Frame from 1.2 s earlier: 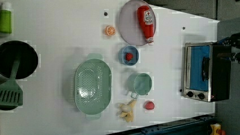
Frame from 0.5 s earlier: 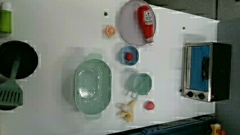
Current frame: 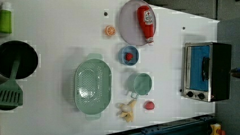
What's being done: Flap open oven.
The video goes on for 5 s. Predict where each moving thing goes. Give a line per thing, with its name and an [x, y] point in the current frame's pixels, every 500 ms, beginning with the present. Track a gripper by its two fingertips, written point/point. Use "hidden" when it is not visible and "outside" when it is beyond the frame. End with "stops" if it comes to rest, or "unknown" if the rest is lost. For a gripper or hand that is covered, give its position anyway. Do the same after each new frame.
blue oven door with black handle: [200, 68] [200, 68] [200, 68] [200, 68] [200, 68] [200, 68] [200, 68] [199, 68] [196, 68] [189, 68] [181, 68]
robot gripper: [231, 75]/[231, 73] [224, 80]/[223, 77] [226, 76]/[226, 73] [221, 73]/[221, 71] [210, 73]/[210, 71] [205, 73]/[205, 71] [205, 72]/[205, 70] [203, 71]/[203, 69] [197, 69]/[197, 68] [187, 69]/[187, 67] [176, 69]/[176, 67]

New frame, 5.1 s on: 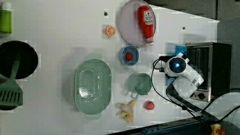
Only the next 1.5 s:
robot gripper: [174, 69]/[174, 67] [170, 68]/[170, 66] [181, 62]/[180, 59] [200, 63]/[199, 60]

